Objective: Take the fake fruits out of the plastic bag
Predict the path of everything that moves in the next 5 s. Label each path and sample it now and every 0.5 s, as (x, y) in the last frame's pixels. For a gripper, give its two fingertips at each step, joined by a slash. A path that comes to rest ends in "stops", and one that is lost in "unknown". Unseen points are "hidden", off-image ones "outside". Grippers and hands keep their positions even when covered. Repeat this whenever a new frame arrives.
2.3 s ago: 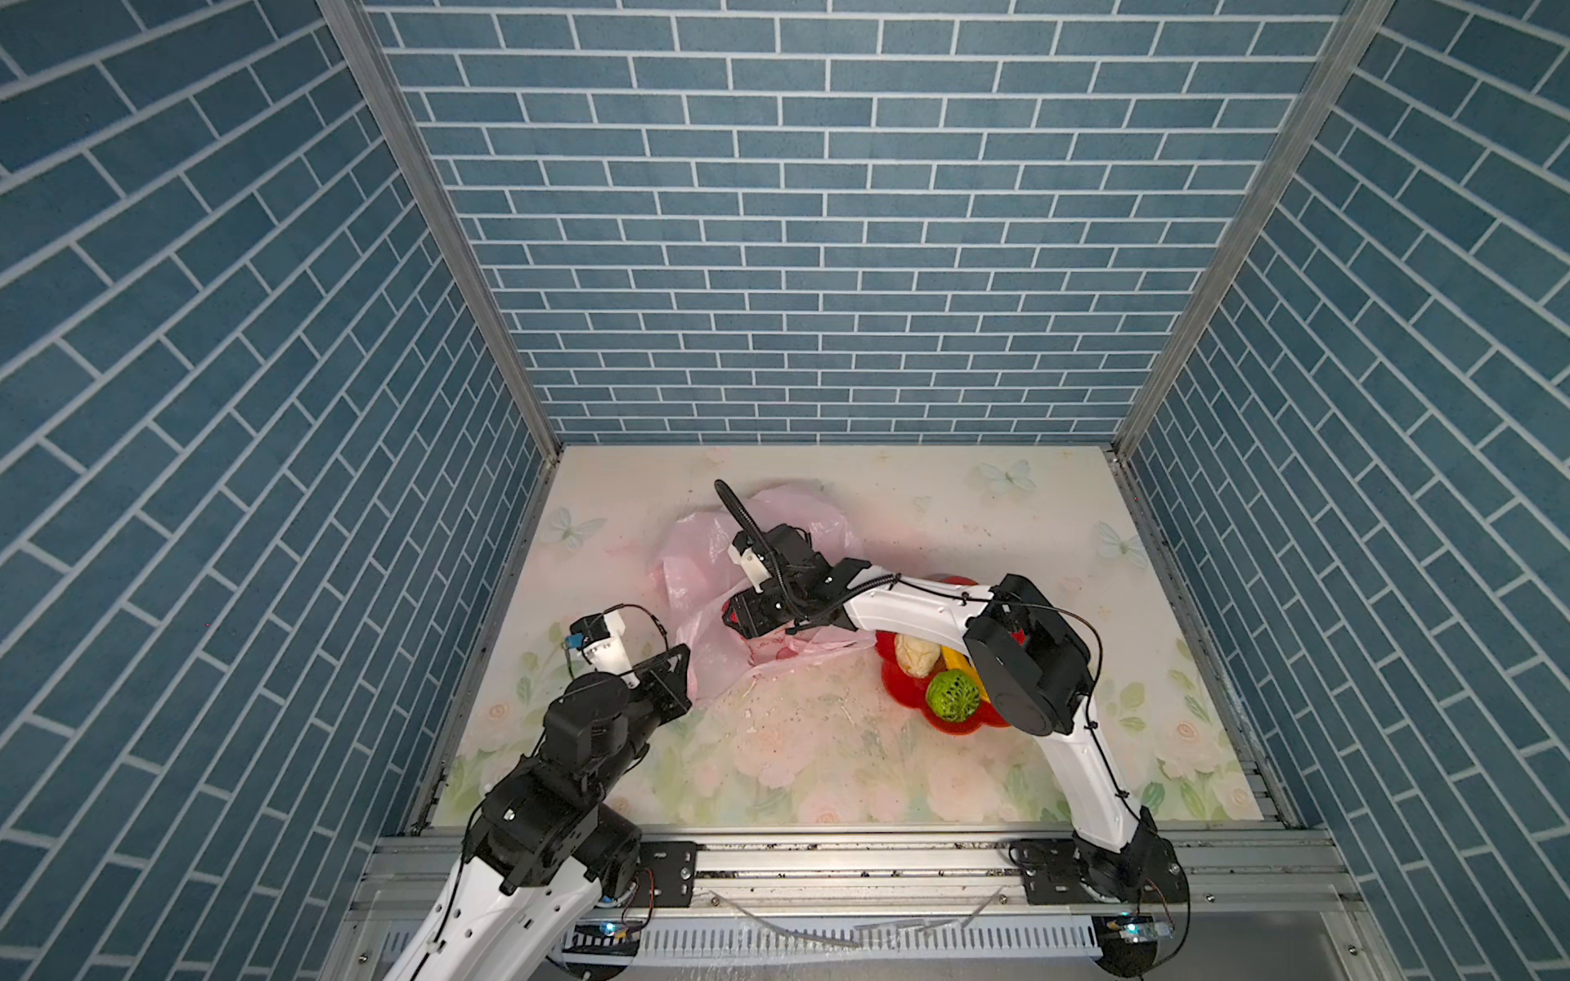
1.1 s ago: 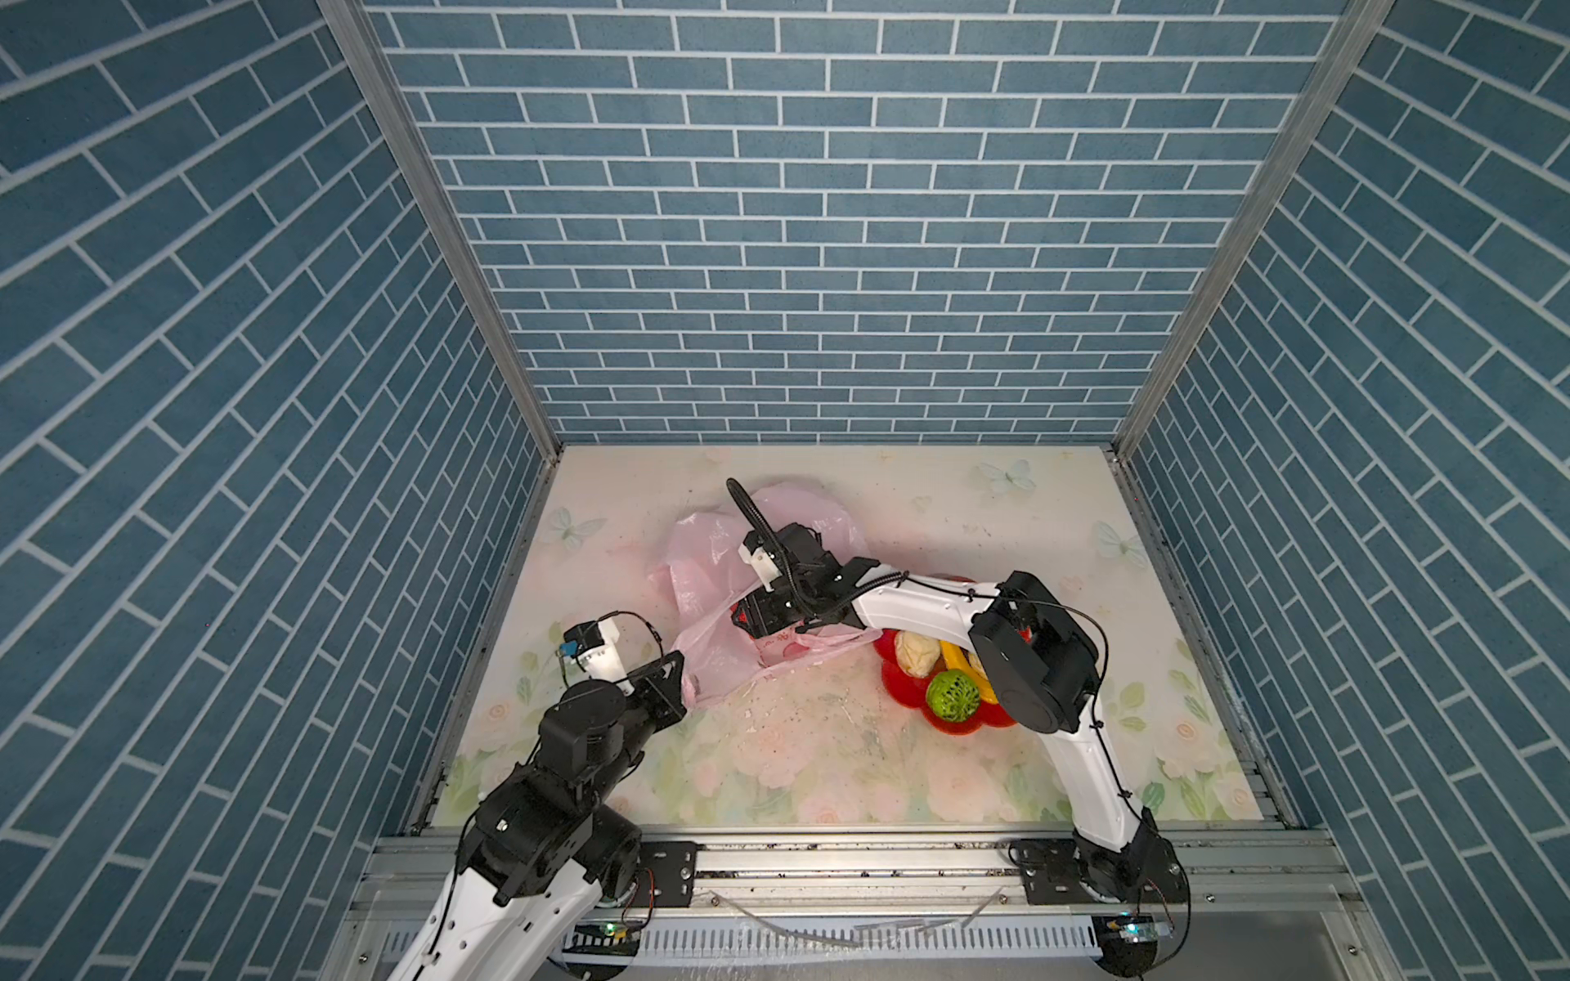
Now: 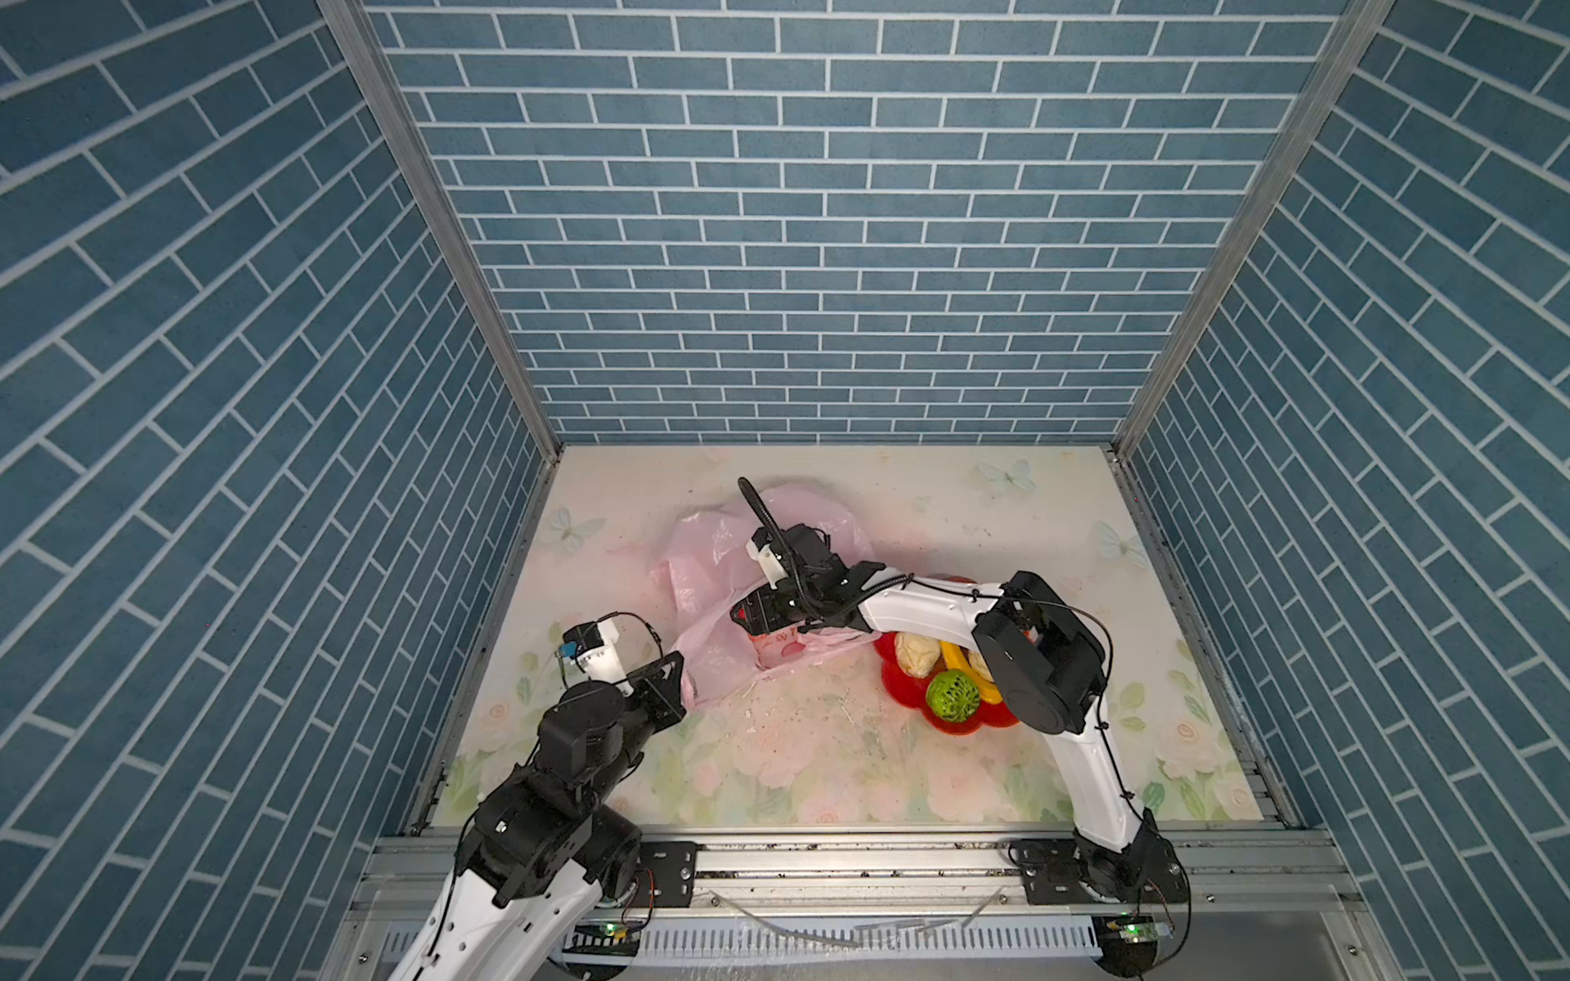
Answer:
red fake apple: (746, 616) (751, 616) (750, 616) (749, 616) (777, 623) (824, 639) (930, 603) (1001, 621) stops
robot's right gripper: (733, 614)/(766, 604) (737, 608)/(770, 599) (739, 607)/(768, 600) (743, 606)/(763, 602) (758, 597)/(779, 591) (815, 628)/(837, 620) (922, 593)/(949, 590) (989, 603)/(1017, 606) (999, 602)/(1026, 607) (990, 603)/(1017, 608) (983, 600)/(1020, 606)

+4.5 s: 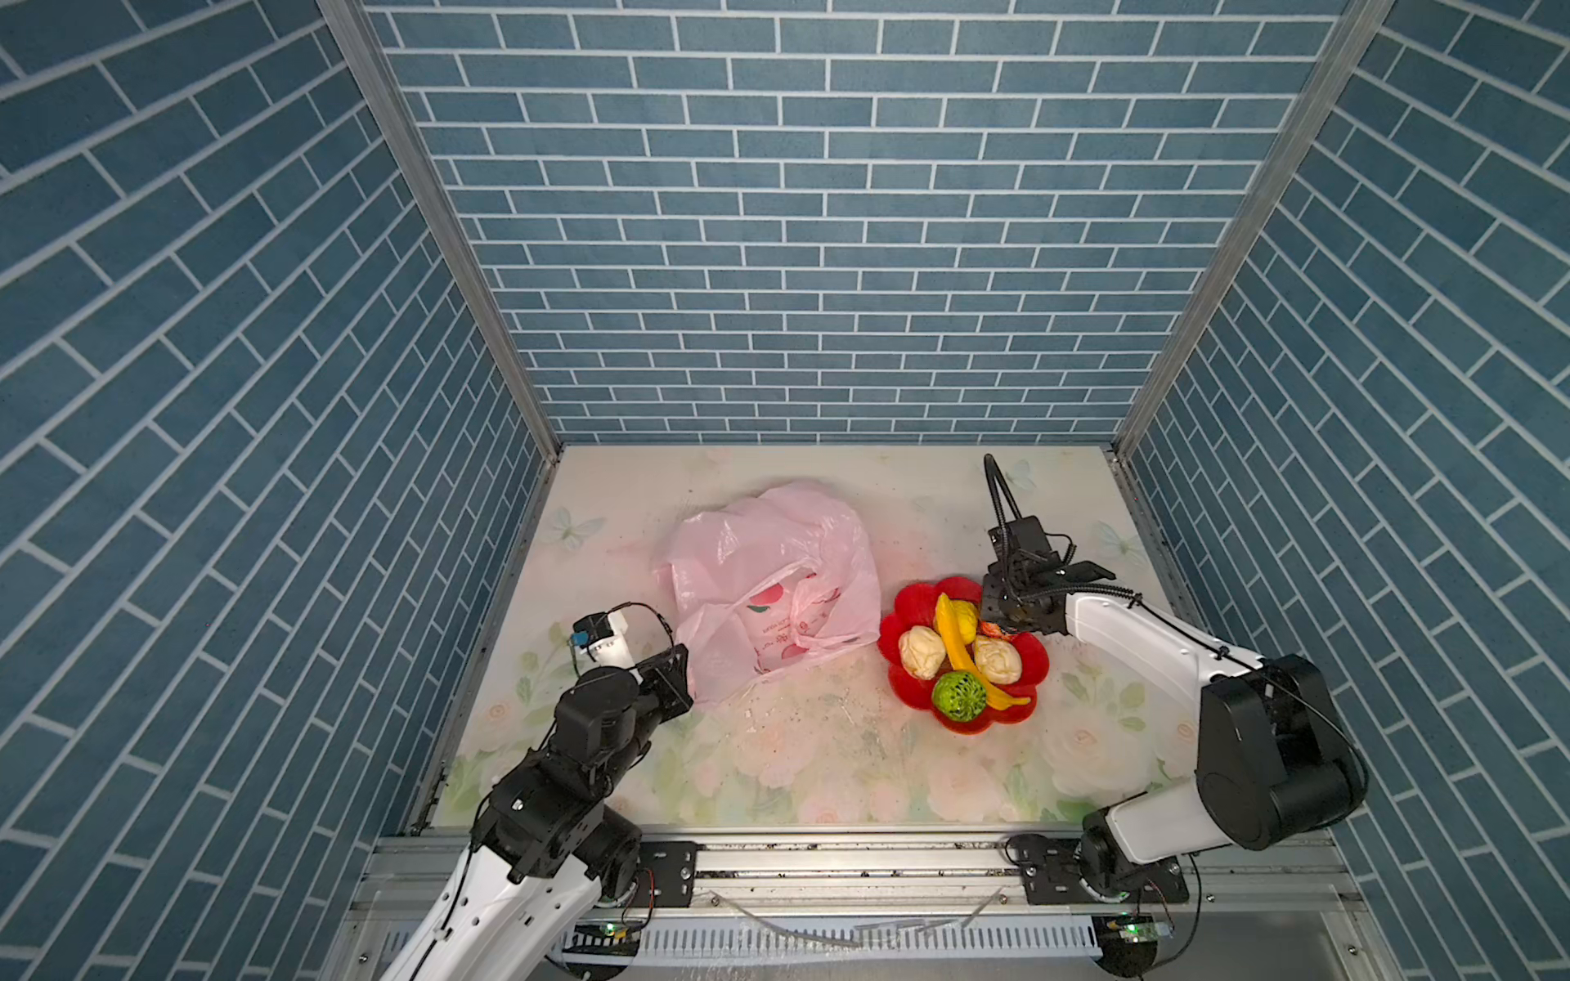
robot's left gripper: (682, 651)/(686, 649) (670, 653)/(696, 642) (667, 631)/(701, 622) (688, 619)/(735, 619) (707, 660)/(744, 667) (702, 624)/(706, 625) (693, 557)/(696, 558) (715, 523)/(717, 524) (701, 530)/(702, 530) (713, 524)/(714, 524) (714, 569)/(714, 569)
robot's right gripper: (990, 603)/(1017, 608) (983, 599)/(1021, 605) (989, 570)/(1028, 577) (983, 560)/(1021, 566) (977, 559)/(1013, 565) (878, 577)/(889, 574) (779, 616)/(783, 614) (763, 601)/(767, 600) (747, 619)/(749, 618) (729, 606)/(733, 603) (693, 612)/(720, 593)

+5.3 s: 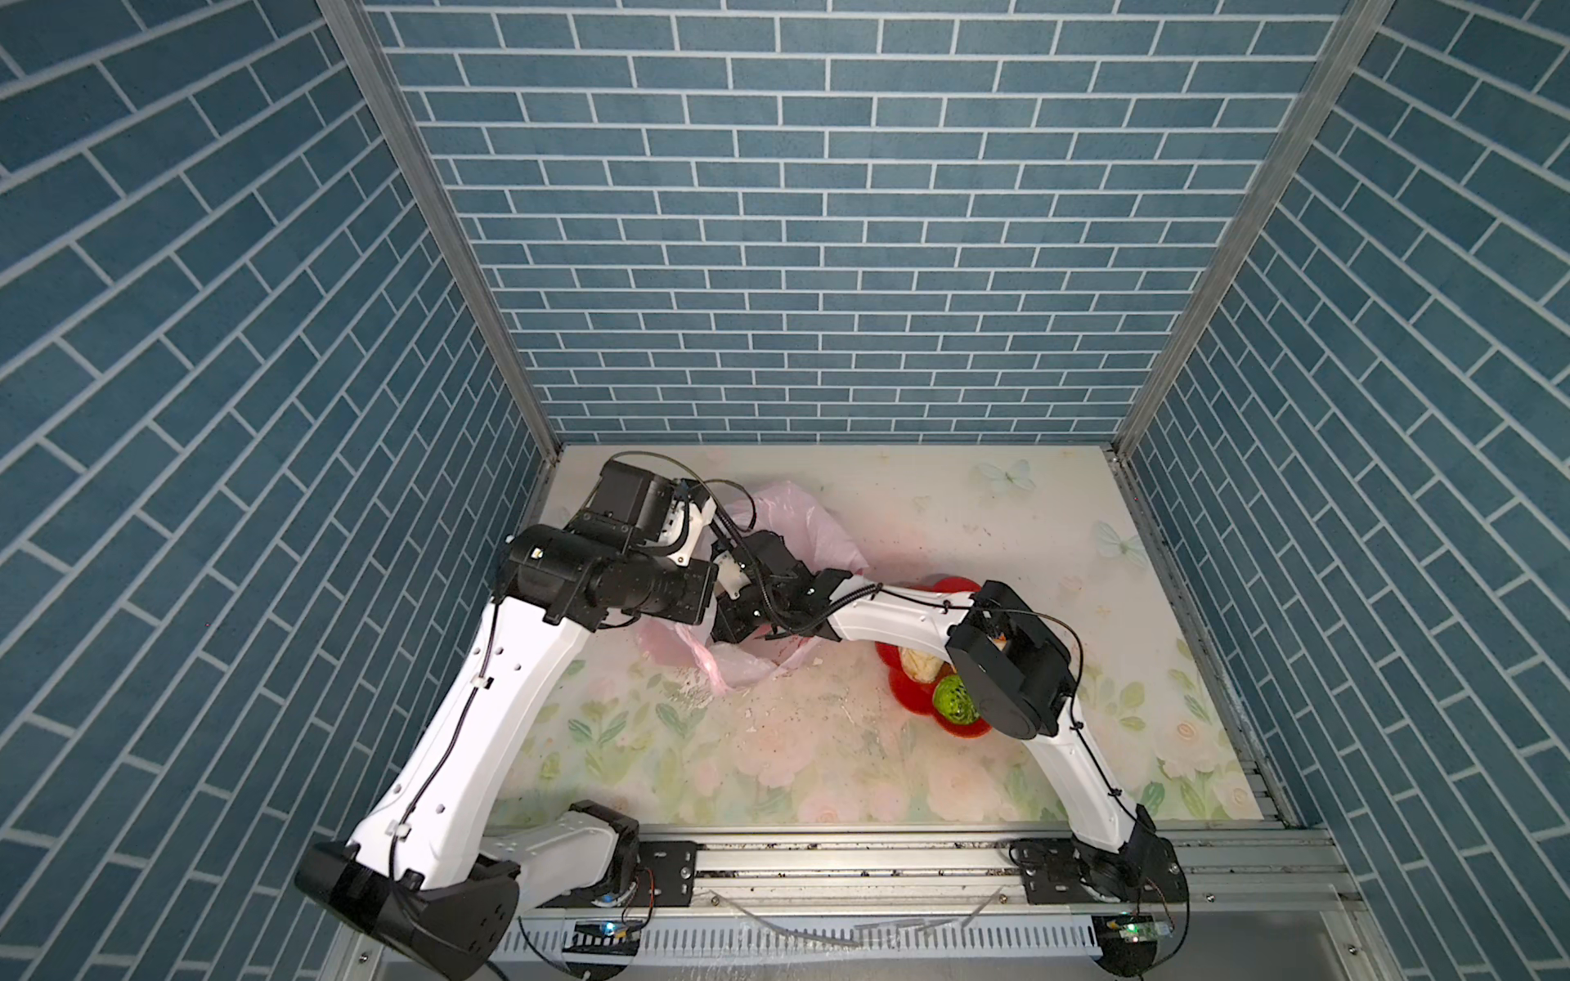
pink plastic bag: (748, 584) (743, 591) (716, 596) (709, 598) (707, 610) (704, 630) (714, 630) (775, 602) (782, 607) (769, 630) (759, 648)
robot's left gripper: (707, 594)/(707, 594) (712, 613)/(712, 613) (721, 609)/(721, 609) (717, 609)/(717, 609) (729, 598)/(729, 598) (770, 550)/(770, 550) (772, 530)/(772, 530) (769, 529)/(769, 529) (699, 605)/(708, 606) (689, 632)/(695, 632) (691, 630)/(696, 630)
robot's right gripper: (693, 624)/(720, 604) (687, 640)/(715, 617) (666, 638)/(696, 619) (657, 660)/(681, 640) (645, 671)/(666, 654) (640, 663)/(662, 645) (673, 640)/(692, 632) (742, 591)/(762, 591) (727, 647)/(758, 635) (733, 696)/(761, 675) (741, 719)/(772, 692)

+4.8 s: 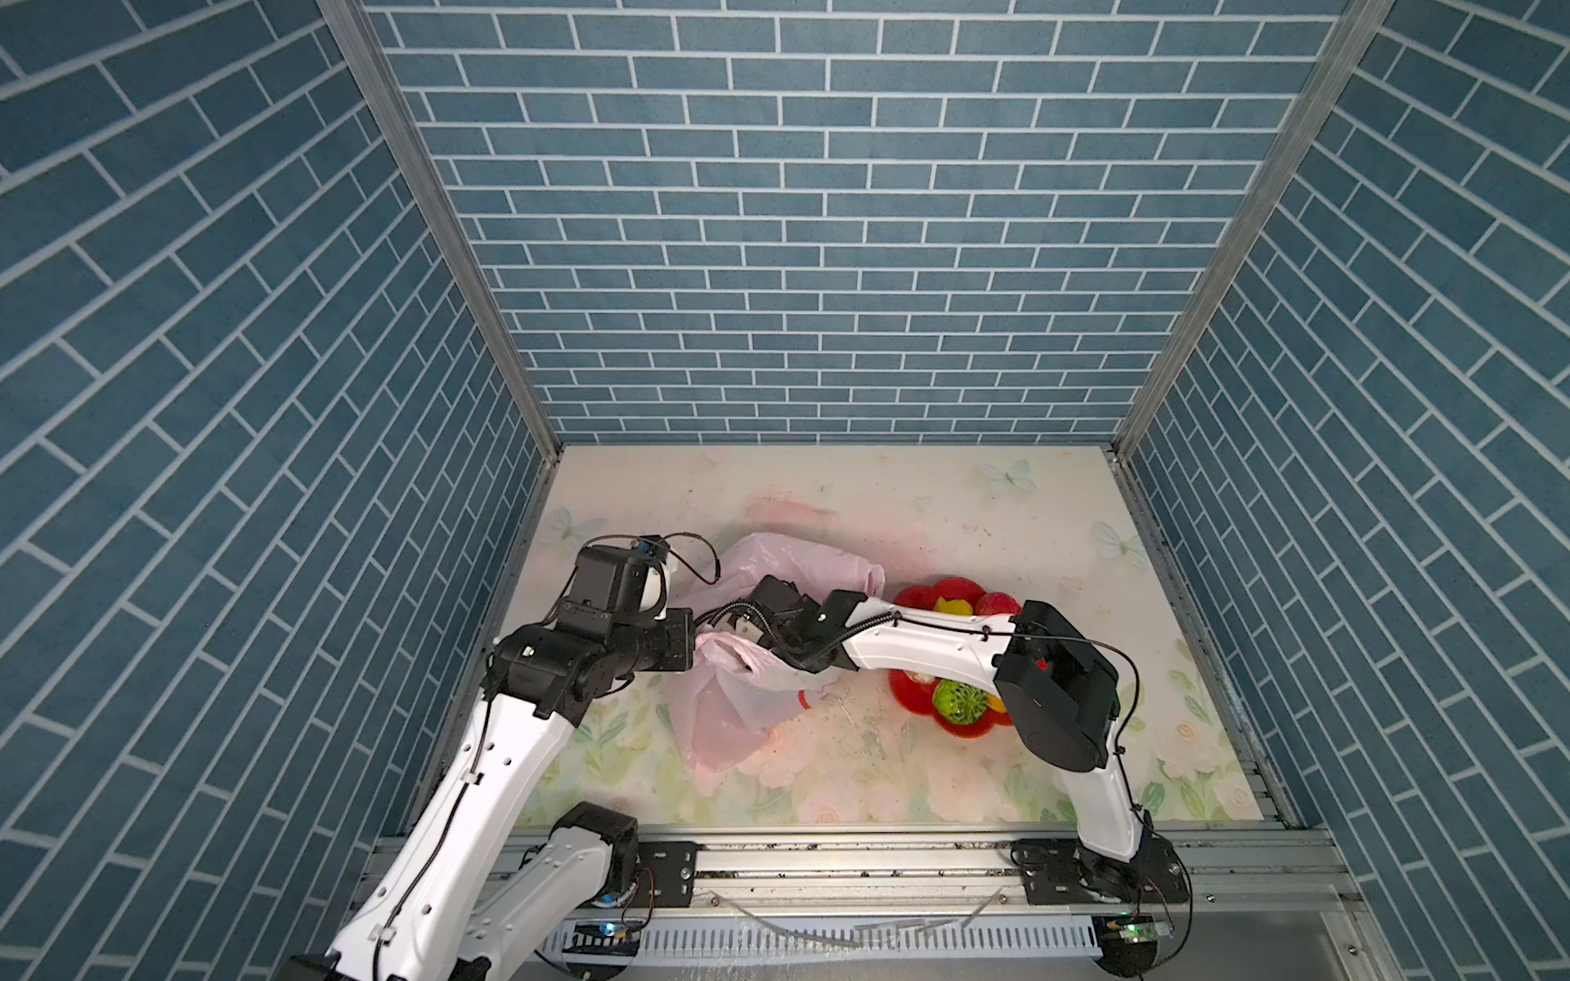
pink plastic bag: (763, 643) (758, 649) (758, 646) (767, 629) (783, 599) (799, 569) (816, 564) (841, 609) stops
fake orange: hidden hidden hidden hidden hidden hidden hidden hidden hidden (814, 514) (893, 502)
robot's left gripper: (690, 632)/(695, 632) (692, 629)/(697, 629) (691, 631)/(694, 631) (691, 628)/(692, 628) (681, 632)/(705, 629) (694, 610)/(727, 599) (716, 595)/(747, 583) (722, 621)/(753, 607) (727, 662)/(761, 650) (715, 635)/(751, 625) (712, 626)/(748, 614)
robot's right gripper: (739, 709)/(769, 684) (741, 735)/(769, 708) (742, 730)/(766, 708) (752, 651)/(778, 636) (757, 625)/(783, 613) (786, 575)/(813, 564) (813, 577)/(841, 563) (838, 601)/(866, 587) (818, 572)/(846, 559) (782, 508)/(810, 496) (881, 506)/(914, 493)

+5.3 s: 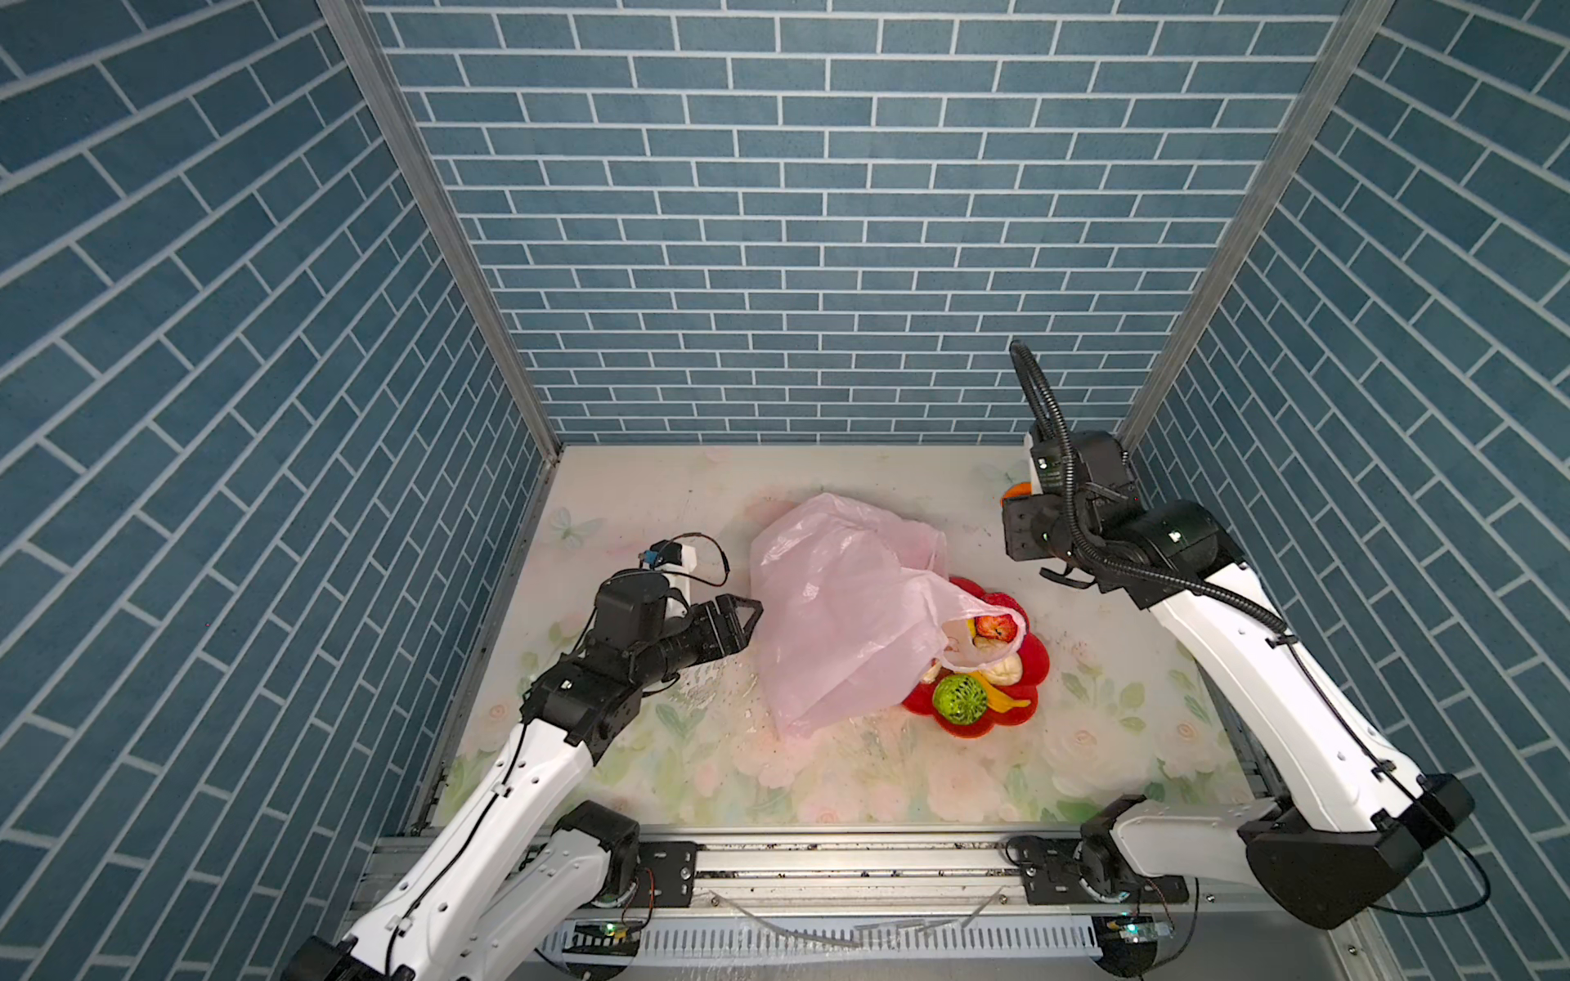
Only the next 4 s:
pink plastic bag: (859, 608) (859, 608) (859, 608) (859, 607) (858, 597) (845, 564) (826, 515) (836, 515) (844, 515)
fake orange: (1020, 500) hidden (979, 635) (972, 641) stops
robot's left gripper: (724, 618)/(760, 607) (744, 622)/(782, 615) (746, 629)/(784, 622) (781, 681)/(821, 686) (846, 707)/(888, 723) (798, 625)/(838, 626) (700, 599)/(756, 589) (569, 605)/(632, 584) (584, 595)/(644, 584)
robot's right gripper: (1005, 516)/(1045, 512) (1012, 606)/(1050, 607) (974, 636)/(1008, 639) (964, 642)/(1000, 646) (983, 619)/(1027, 623) (1008, 612)/(1055, 619) (1076, 615)/(1142, 644) (1073, 605)/(1137, 624) (1063, 590)/(1123, 605)

